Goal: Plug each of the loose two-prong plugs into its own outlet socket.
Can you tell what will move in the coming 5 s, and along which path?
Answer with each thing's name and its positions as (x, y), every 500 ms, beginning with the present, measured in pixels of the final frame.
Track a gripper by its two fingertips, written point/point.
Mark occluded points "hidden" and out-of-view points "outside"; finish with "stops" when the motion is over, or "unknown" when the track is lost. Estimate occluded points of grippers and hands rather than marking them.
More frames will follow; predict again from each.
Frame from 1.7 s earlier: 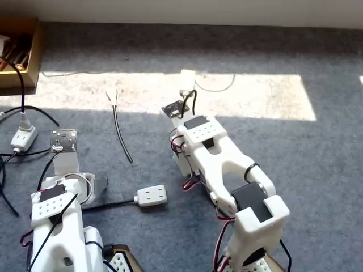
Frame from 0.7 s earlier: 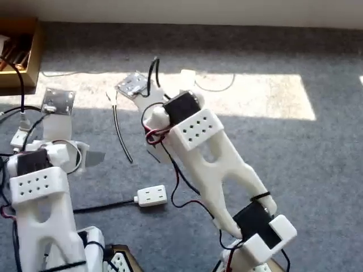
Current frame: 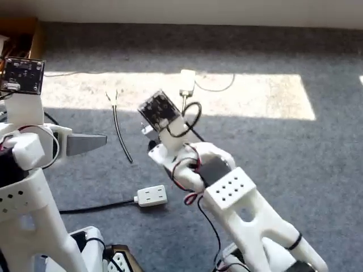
white two-prong plug with black cord: (150, 132) (147, 151) (146, 164) (147, 164) (150, 171) (151, 179) (154, 177) hidden hidden hidden hidden
left gripper: (107, 139)/(47, 151) (129, 149)/(67, 155) (143, 154)/(80, 157) (139, 152)/(78, 157) (135, 152)/(77, 159) (144, 160)/(86, 161) (153, 167)/(93, 167) (134, 162)/(82, 174) (116, 157)/(72, 180) stops
right gripper: (150, 143)/(159, 134) (147, 162)/(156, 152) (146, 174)/(154, 164) (147, 174)/(155, 164) (147, 179)/(156, 170) (149, 187)/(158, 178) (150, 184)/(159, 175) (158, 186)/(166, 177) stops

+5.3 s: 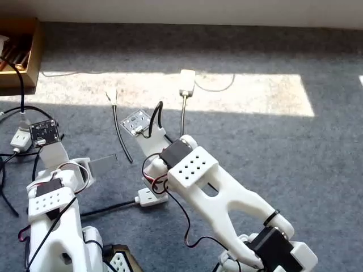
white two-prong plug with black cord: hidden hidden (164, 185) (164, 184) (164, 184) (164, 184) (164, 184) (134, 150) (87, 114) hidden hidden
white outlet socket with black cord: (153, 196) (153, 197) (157, 194) (158, 193) (158, 193) (158, 193) (158, 192) (127, 159) (81, 124) hidden hidden
white socket and plug assembly: (24, 138) (24, 138) (24, 138) (24, 138) (24, 138) (24, 138) (24, 138) (22, 138) (22, 139) (18, 139) (16, 138)
left gripper: (116, 157)/(73, 181) (116, 157)/(73, 181) (134, 171)/(81, 180) (149, 200)/(104, 177) (153, 210)/(122, 181) (155, 212)/(137, 187) (159, 207)/(146, 187) (128, 173)/(117, 156) (87, 143)/(74, 126) outside outside
right gripper: (158, 189)/(167, 180) (159, 192)/(168, 183) (160, 188)/(170, 180) (189, 151)/(208, 143) (217, 161)/(237, 155) (236, 183)/(255, 178) (227, 192)/(246, 186) (223, 194)/(242, 188) stops

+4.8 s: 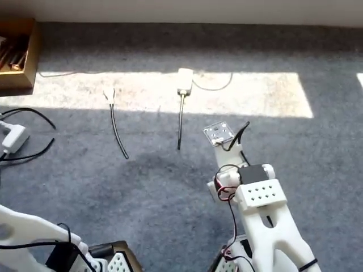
white outlet socket with black cord: (185, 82) (185, 82) (185, 82) (185, 82) (186, 89) (188, 97) (165, 129) (157, 167) (156, 175) stops
left gripper: outside outside (67, 76)/(27, 92) (151, 88)/(123, 89) (169, 110)/(152, 103) (169, 133)/(162, 120) (137, 159)/(134, 148) (106, 198)/(108, 173) (117, 170)/(114, 156) (157, 182)/(154, 172) (151, 150)/(145, 142)
right gripper: (223, 196)/(241, 189) (223, 196)/(241, 189) (223, 195)/(241, 188) (233, 192)/(251, 189) (234, 192)/(251, 189) (232, 193)/(249, 190) stops

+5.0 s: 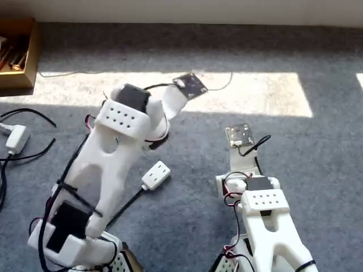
white outlet socket with black cord: (156, 175) (156, 175) (156, 175) (156, 175) (156, 175) (155, 175) (147, 184) (139, 193) (136, 195) stops
left gripper: (151, 150)/(145, 142) (151, 166)/(142, 155) (163, 175)/(142, 156) (163, 184)/(145, 166) (149, 186)/(134, 171) (152, 188)/(140, 174) (141, 197)/(134, 180) (128, 205)/(126, 186) (117, 201)/(111, 180) (77, 173)/(67, 169) (37, 145)/(23, 158)
right gripper: (231, 195)/(248, 192) (231, 195)/(248, 192) (231, 195)/(248, 192) (231, 195)/(248, 192) (231, 195)/(248, 192) (231, 195)/(248, 192) (231, 195)/(248, 192) (231, 195)/(248, 192) (223, 192)/(240, 187) (182, 176)/(200, 166) (140, 160)/(159, 144)

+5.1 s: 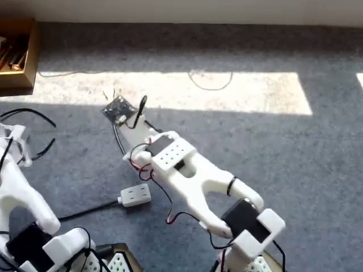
white two-prong plug with black cord: (109, 95) (109, 95) (109, 95) hidden hidden (190, 162) (187, 164) hidden hidden hidden hidden
left gripper: (30, 139)/(14, 156) outside outside outside outside (26, 141)/(9, 159) (29, 143)/(11, 161) (27, 152)/(9, 169) (21, 160)/(6, 175) stops
right gripper: (132, 157)/(151, 140) (119, 152)/(145, 129) (116, 158)/(131, 143) (134, 157)/(142, 150) (165, 176)/(173, 170) (196, 196)/(204, 191) (211, 204)/(224, 194) (196, 190)/(212, 177) (184, 174)/(199, 163) (183, 170)/(196, 162) (183, 170)/(192, 164)

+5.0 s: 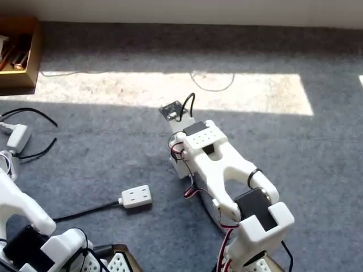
white two-prong plug with black cord: hidden hidden hidden (154, 146) (138, 125) (133, 149) (138, 157) (145, 163) hidden hidden hidden
left gripper: (20, 163)/(5, 176) (21, 161)/(6, 176) (23, 160)/(7, 175) (41, 134)/(19, 152) (88, 126)/(47, 147) (122, 140)/(76, 149) (137, 147)/(84, 154) (143, 153)/(91, 160) (115, 156)/(70, 168) (81, 165)/(44, 181) (58, 186)/(34, 203)
right gripper: (183, 170)/(192, 164) (183, 171)/(193, 166) (184, 173)/(193, 167) (153, 153)/(163, 146) (138, 138)/(148, 127) (135, 160)/(143, 150) (140, 168)/(148, 158) (142, 171)/(151, 160) (147, 176)/(154, 166) (145, 182)/(149, 172) (141, 186)/(141, 175)

